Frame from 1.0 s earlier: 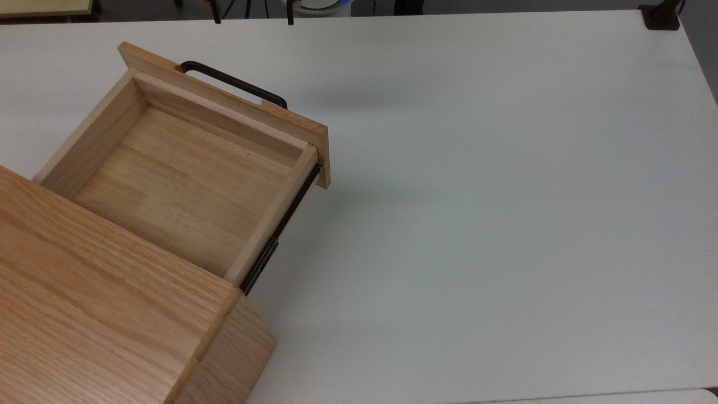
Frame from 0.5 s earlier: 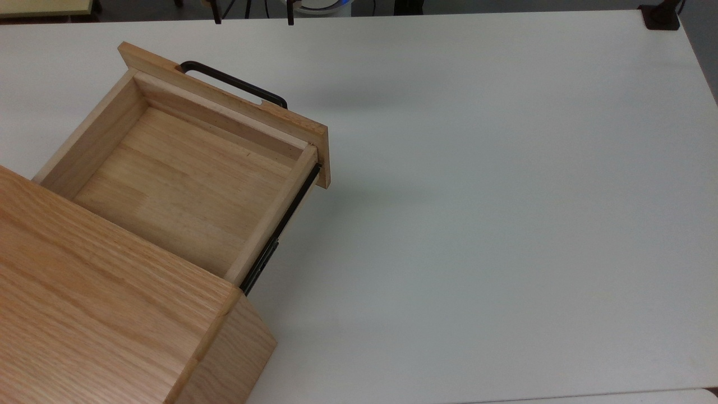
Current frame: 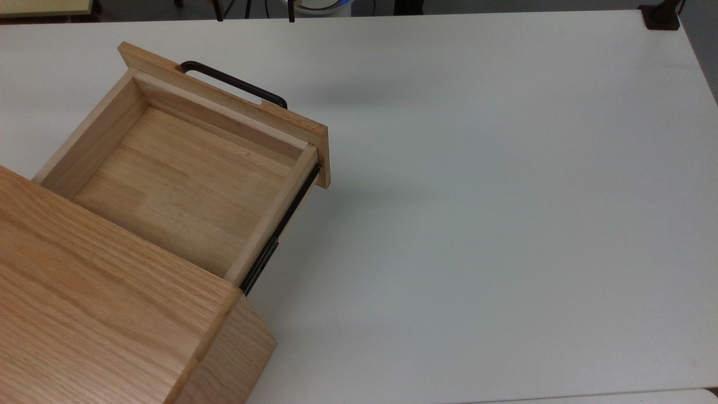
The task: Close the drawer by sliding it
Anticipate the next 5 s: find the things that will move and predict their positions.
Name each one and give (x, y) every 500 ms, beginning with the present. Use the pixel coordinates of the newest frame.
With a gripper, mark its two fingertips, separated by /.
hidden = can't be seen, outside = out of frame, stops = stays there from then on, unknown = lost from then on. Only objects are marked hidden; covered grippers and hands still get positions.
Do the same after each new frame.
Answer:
wooden drawer with black handle: (183, 167) (183, 168) (178, 173) (146, 214) (95, 281) (72, 315) stops
gripper: (225, 19)/(290, 20) (231, 32)/(290, 45) (252, 96)/(261, 99) (227, 142)/(232, 144) (173, 200)/(179, 203) (153, 235)/(158, 238) (168, 195)/(173, 198) (256, 99)/(263, 102) (290, 36)/(304, 38) (227, 29)/(265, 28) (224, 33)/(288, 32)

